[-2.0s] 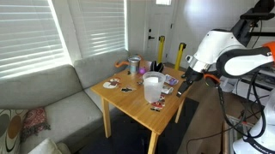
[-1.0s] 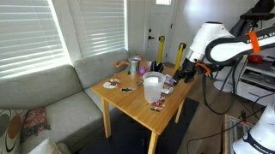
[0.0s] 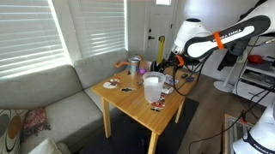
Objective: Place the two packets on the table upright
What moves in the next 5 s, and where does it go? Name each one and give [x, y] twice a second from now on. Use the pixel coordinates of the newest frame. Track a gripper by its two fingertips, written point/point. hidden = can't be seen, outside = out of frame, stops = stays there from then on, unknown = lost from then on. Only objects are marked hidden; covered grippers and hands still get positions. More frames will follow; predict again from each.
gripper: [174, 72]/[163, 72] [174, 72]/[163, 72] [171, 70]/[162, 72] [169, 73]/[160, 74] [165, 73]/[158, 75] [164, 75]/[159, 77] [162, 75]/[161, 76] [161, 76]/[160, 76] [158, 71]/[157, 71] [159, 69]/[159, 69] [161, 68]/[161, 68]

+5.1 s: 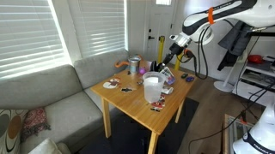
purple and white food pouch: [167, 75] [166, 73] [164, 71] stops
gripper: [161, 68]/[161, 68] [161, 67]/[161, 68] [160, 64]/[160, 64] [161, 64]/[162, 65] [161, 63]/[162, 64] [164, 64]/[165, 65] [164, 61]/[168, 65] [167, 51]/[169, 56] [168, 49]/[169, 54] [168, 53]/[167, 56] [173, 61]/[171, 63]

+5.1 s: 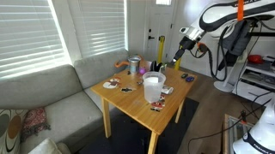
gripper: [173, 63]/[171, 65] [173, 72]/[171, 75] [171, 77]/[167, 81] [167, 82]/[162, 85] [166, 85]/[162, 89] [172, 83]/[168, 88] [178, 84]/[175, 88] [172, 75]/[169, 80] [168, 79]/[166, 83] [168, 83]/[166, 87] [165, 84]/[163, 87]

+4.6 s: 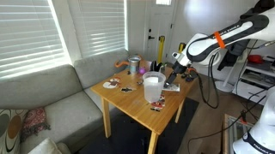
white food pouch with green cap: [170, 87] [170, 87] [170, 86] [173, 84] [175, 82] [175, 80] [174, 81] [173, 84] [172, 86] stops
gripper: [167, 83]/[165, 87] [164, 85]/[163, 86] [163, 84]/[163, 84] [167, 82]/[167, 82] [169, 79]/[170, 79] [169, 78]/[170, 78] [169, 79]/[170, 79] [169, 82]/[170, 82] [169, 84]/[169, 84] [169, 84]/[169, 85] [173, 85]/[173, 85]

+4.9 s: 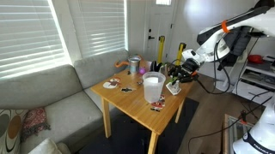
white food pouch with green cap: [174, 87] [175, 86] [174, 87] [173, 88] [173, 88] [171, 89] [167, 93] [164, 98] stops
translucent plastic container: [153, 87] [153, 87] [153, 87] [153, 87] [153, 87] [153, 87] [151, 87] [147, 87] stops
gripper: [172, 85]/[173, 85] [175, 83]/[175, 84] [174, 84]/[175, 84] [174, 85]/[174, 85] [171, 85]/[172, 85] [170, 86]/[172, 87] [167, 85]/[174, 90] [168, 86]/[172, 89] [164, 84]/[174, 91] [168, 83]/[184, 90] [169, 84]/[185, 91]

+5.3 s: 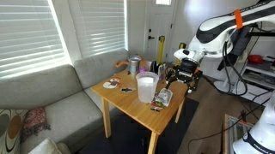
white food pouch with green cap: [164, 98] [164, 98] [164, 98] [163, 98] [163, 98] [163, 98] [161, 99] [161, 99] [162, 97] [166, 95] [171, 93]
gripper: [168, 90]/[184, 97] [164, 96]/[180, 104] [160, 99]/[174, 107] [160, 102]/[168, 107] [158, 101]/[169, 107] [156, 101]/[170, 109] [154, 102]/[167, 109] [155, 104]/[161, 108] [155, 103]/[159, 105] [158, 95]/[161, 97] [168, 87]/[172, 89]

